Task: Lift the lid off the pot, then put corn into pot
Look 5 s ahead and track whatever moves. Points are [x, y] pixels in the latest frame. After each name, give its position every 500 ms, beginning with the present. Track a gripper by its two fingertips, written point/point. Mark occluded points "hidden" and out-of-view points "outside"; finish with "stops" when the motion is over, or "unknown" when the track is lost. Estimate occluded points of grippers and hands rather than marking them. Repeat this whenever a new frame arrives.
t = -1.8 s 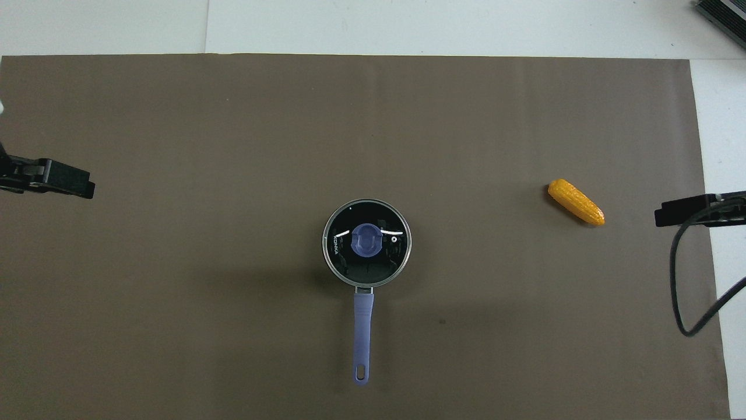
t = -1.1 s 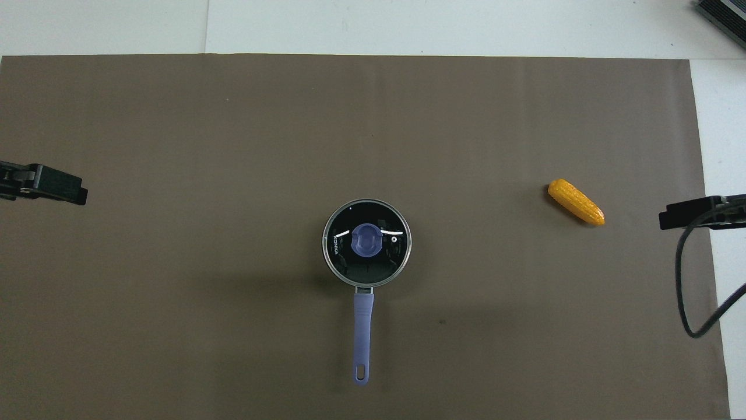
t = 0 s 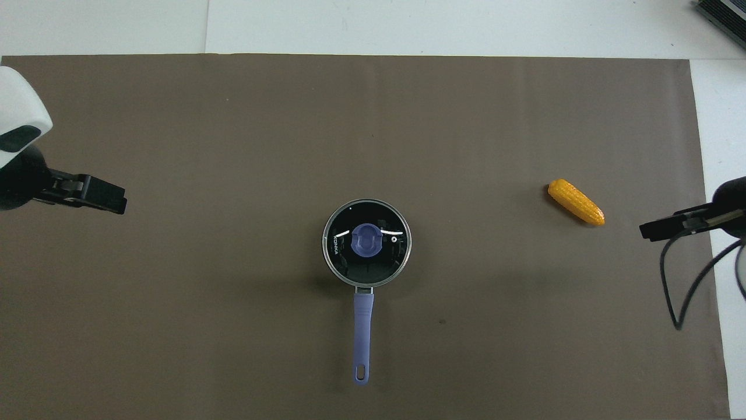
glass lid with blue knob: [366, 243] [366, 243] [366, 243] [366, 243] [366, 243] [366, 243] [366, 243] [366, 243] [366, 241] [349, 230] [288, 211]
yellow corn cob: [576, 202] [576, 202] [576, 202] [576, 202] [576, 201] [574, 194] [579, 190] [594, 191] [626, 194] [626, 197] [565, 207]
robot's left gripper: [118, 204]/[53, 196] [200, 217]/[138, 209] [267, 220]/[209, 213] [334, 221]/[282, 218] [372, 220]/[324, 223] [383, 226]/[337, 230] [387, 232]/[341, 236] [383, 232]/[345, 236] [378, 232]/[349, 235] [367, 220]/[336, 224] [290, 194]/[257, 196]
robot's right gripper: [695, 215]/[644, 230] [622, 186]/[588, 212] [586, 178]/[559, 208] [583, 183]/[559, 211] [579, 198]/[569, 208] [575, 195]/[562, 202] [578, 191]/[564, 197] [599, 188]/[583, 192] [625, 194]/[607, 197] [641, 198]/[620, 198] [579, 206]/[558, 206]

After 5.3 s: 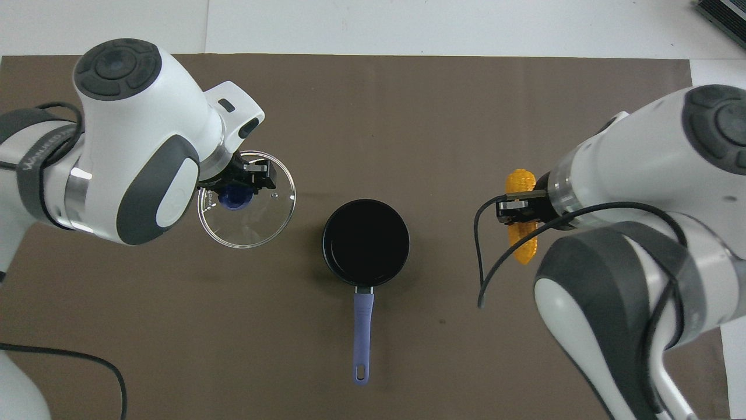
glass lid with blue knob: [247, 199] [189, 202] [165, 215] [160, 228] stops
yellow corn cob: [522, 216] [420, 234] [375, 241] [360, 239] [363, 242] [365, 244] [361, 245] [370, 245] stops
robot's left gripper: [253, 187]/[220, 188] [188, 190]/[158, 187] [168, 213]/[141, 207] [166, 223]/[128, 213] [178, 198]/[132, 194] [179, 183]/[128, 183] [142, 202]/[83, 199] [103, 217]/[36, 211] [109, 218]/[42, 211] [116, 216]/[50, 208] [112, 212]/[45, 205]
robot's right gripper: [525, 218]/[504, 218] [419, 233]/[400, 233] [383, 233]/[365, 232] [368, 233]/[351, 232] [371, 240]/[354, 239] [373, 243]/[356, 242] [369, 243]/[351, 242] [382, 244]/[340, 241] [413, 217]/[367, 213] [538, 199]/[481, 195] [632, 205]/[568, 201]

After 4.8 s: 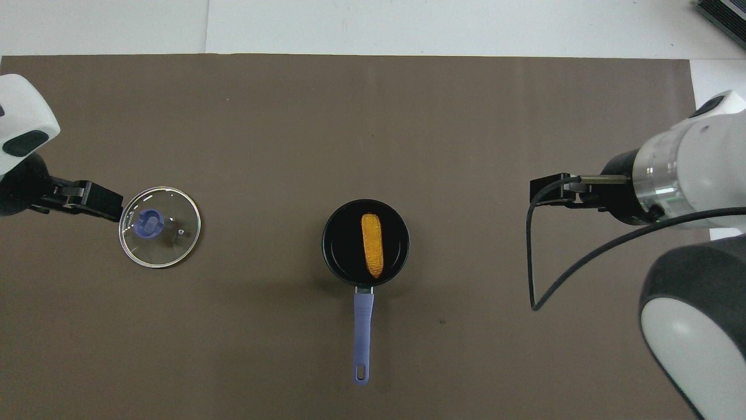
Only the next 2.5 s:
robot's left gripper: [113, 213]/[46, 205] [105, 211]/[38, 206] [101, 213]/[35, 209] [95, 205]/[28, 201] stops
robot's right gripper: [597, 203]/[535, 198] [690, 216]/[625, 207] [732, 220]/[668, 212] [738, 221]/[673, 213] [741, 214]/[673, 211] [743, 215]/[675, 213]

